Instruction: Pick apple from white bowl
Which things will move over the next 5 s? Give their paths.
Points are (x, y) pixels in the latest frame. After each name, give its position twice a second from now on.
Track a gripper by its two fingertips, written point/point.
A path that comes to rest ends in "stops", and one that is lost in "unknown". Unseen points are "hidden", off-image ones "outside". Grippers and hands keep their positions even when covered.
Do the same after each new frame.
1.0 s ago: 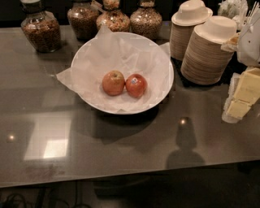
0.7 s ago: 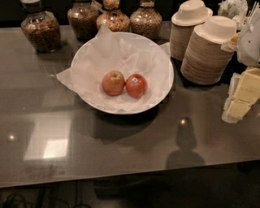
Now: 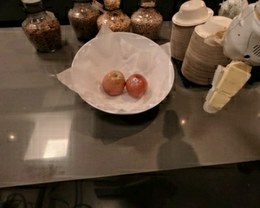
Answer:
robot gripper: (209, 110)/(206, 41) (189, 100)/(185, 34) (175, 94)/(169, 27) (158, 95)/(155, 34) (138, 94)/(138, 39) (131, 93)/(131, 47) (123, 91)/(123, 55) (121, 92)/(120, 56) (116, 93)/(115, 57) (115, 95)/(114, 60) (115, 99)/(113, 65)

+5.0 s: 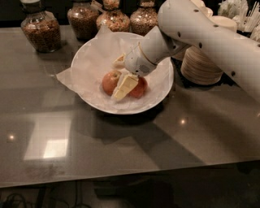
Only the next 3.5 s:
red-yellow apple: (113, 83) (113, 83) (113, 83) (114, 84) (114, 84) (116, 81) (121, 75) (127, 66)
red apple with sticker: (136, 85) (136, 85) (137, 85) (137, 85) (138, 85) (139, 87) (134, 86) (126, 84)
robot gripper: (115, 99)/(113, 65) (113, 99)/(112, 67) (112, 98)/(111, 70) (111, 96)/(111, 72) (110, 95)/(111, 73) (113, 94)/(113, 70) (118, 88)/(117, 64) (125, 80)/(123, 55)

